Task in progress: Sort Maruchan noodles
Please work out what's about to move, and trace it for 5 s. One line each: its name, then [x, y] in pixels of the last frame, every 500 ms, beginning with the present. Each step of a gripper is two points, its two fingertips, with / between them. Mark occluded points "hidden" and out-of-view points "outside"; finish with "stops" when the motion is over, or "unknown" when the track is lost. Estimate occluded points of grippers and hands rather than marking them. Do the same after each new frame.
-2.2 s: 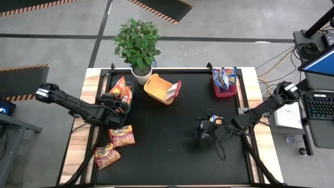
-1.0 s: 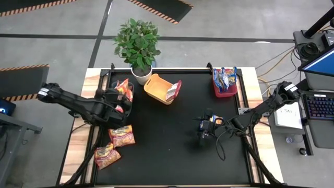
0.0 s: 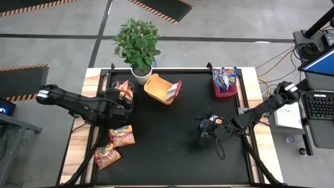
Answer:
blue noodle packet: [211, 124] [210, 123] [210, 122] [209, 122] [206, 121] [199, 122] [186, 128] [177, 131] [175, 132] stops
left gripper: [120, 92]/[127, 101] [134, 109]/[137, 120] [149, 125]/[146, 139] [154, 131]/[150, 146] [155, 130]/[152, 144] [156, 127]/[154, 141] [157, 126]/[155, 139] [166, 128]/[165, 141] [171, 130]/[170, 139] [173, 133]/[173, 137] [173, 134]/[173, 136]
right gripper: [193, 119]/[194, 133] [200, 119]/[200, 131] [207, 119]/[207, 130] [209, 121]/[209, 127] [206, 122]/[206, 125] [201, 122]/[201, 124] [194, 125]/[195, 128] [192, 123]/[193, 133] [191, 124]/[192, 135] [184, 124]/[186, 136] [178, 130]/[180, 136]

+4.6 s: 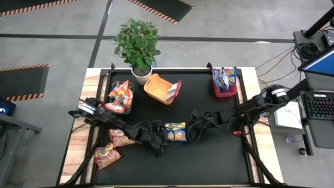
blue noodle packet: [176, 132] [175, 135] [174, 135] [173, 135] [173, 134] [177, 123] [194, 105] [221, 86] [226, 85] [228, 86] [228, 86]
left gripper: [173, 134]/[173, 136] [173, 134]/[173, 136] [173, 134]/[173, 136] [171, 130]/[170, 141] [165, 127]/[164, 141] [156, 122]/[155, 136] [150, 118]/[150, 133] stops
right gripper: [183, 124]/[184, 136] [177, 131]/[179, 136] [175, 133]/[176, 136] [174, 133]/[175, 135] [174, 133]/[175, 135] [178, 123]/[179, 125] [194, 106]/[195, 108] [220, 87]/[221, 89] [223, 86]/[224, 88] [225, 87]/[226, 89] [225, 88]/[226, 90]

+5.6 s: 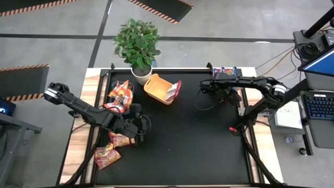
red noodle packet: [122, 136] [122, 136] [122, 136] [122, 136] [122, 136] [122, 136] [122, 136] [122, 136] [122, 136] [154, 138] [161, 138]
left gripper: [150, 116]/[150, 131] [150, 116]/[150, 131] [150, 116]/[150, 131] [150, 116]/[150, 131] [150, 116]/[150, 131] [150, 116]/[150, 131] [145, 120]/[146, 134] [139, 124]/[142, 138] [123, 133]/[125, 137] [149, 137]/[150, 139] [155, 137]/[156, 139]
right gripper: [225, 89]/[226, 91] [226, 88]/[227, 91] [226, 87]/[227, 91] [226, 86]/[227, 91] [224, 82]/[225, 91] [206, 79]/[207, 93] [195, 102]/[196, 115] [184, 125]/[185, 136] [193, 122]/[195, 134] [194, 122]/[196, 134] [190, 113]/[192, 124]

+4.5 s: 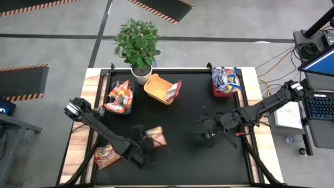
red noodle packet: [154, 138] [161, 138] [162, 138] [162, 138] [162, 138] [162, 138] [162, 138] [162, 138] [161, 139] [159, 140] [158, 140]
left gripper: [149, 137]/[150, 139] [155, 137]/[156, 139] [156, 137]/[157, 139] [155, 138]/[156, 140] [154, 139]/[156, 142] [154, 140]/[156, 142] [154, 140]/[156, 142] [154, 140]/[156, 142] [154, 140]/[155, 142] [153, 141]/[155, 144] [152, 139]/[156, 146]
right gripper: [194, 122]/[196, 134] [190, 113]/[192, 124] [179, 112]/[181, 121] [176, 122]/[180, 133] [168, 131]/[172, 141] [167, 132]/[171, 142] [167, 132]/[171, 142] [167, 130]/[171, 140] [164, 136]/[166, 145] [160, 143]/[161, 145] [160, 142]/[161, 144]

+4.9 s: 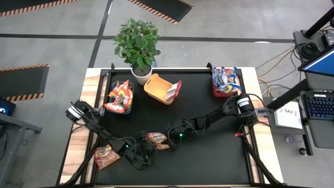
red noodle packet: [158, 140] [158, 139] [160, 132] [166, 110] [165, 88] [167, 82] [167, 84] [166, 86] [164, 87] [161, 87] [159, 88]
left gripper: [152, 140]/[156, 145] [151, 137]/[157, 149] [150, 133]/[156, 144] [148, 126]/[148, 136] [141, 111]/[145, 120] stops
right gripper: [160, 143]/[161, 145] [160, 140]/[161, 143] [163, 133]/[164, 135] [170, 111]/[171, 113] [165, 91]/[166, 93] [165, 84]/[167, 86] [165, 86]/[167, 88] [164, 87]/[166, 89] [164, 87]/[164, 92] [164, 85]/[160, 94] [160, 90]/[158, 101]

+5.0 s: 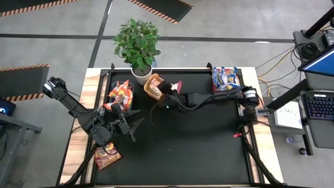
red noodle packet: [107, 156] [107, 156] [107, 156] [106, 156] [157, 145] [160, 144] [161, 144] [160, 144] [160, 144] [158, 143] [157, 126]
left gripper: [140, 110]/[144, 119] [145, 123]/[146, 133] [118, 146]/[118, 160] [109, 152]/[111, 155] [151, 144]/[152, 146] [151, 143]/[153, 146] [151, 142]/[153, 146] [152, 142]/[153, 147] [152, 140]/[153, 150] [150, 141]/[151, 154] [148, 144]/[151, 152]
right gripper: [160, 90]/[158, 101] [179, 112]/[180, 124] [184, 116]/[183, 125] [184, 118]/[183, 126] [187, 122]/[186, 131] [183, 127]/[184, 136] [176, 131]/[179, 141] [166, 135]/[170, 145] [162, 140]/[164, 146] [161, 142]/[162, 145] [160, 126]/[161, 128]

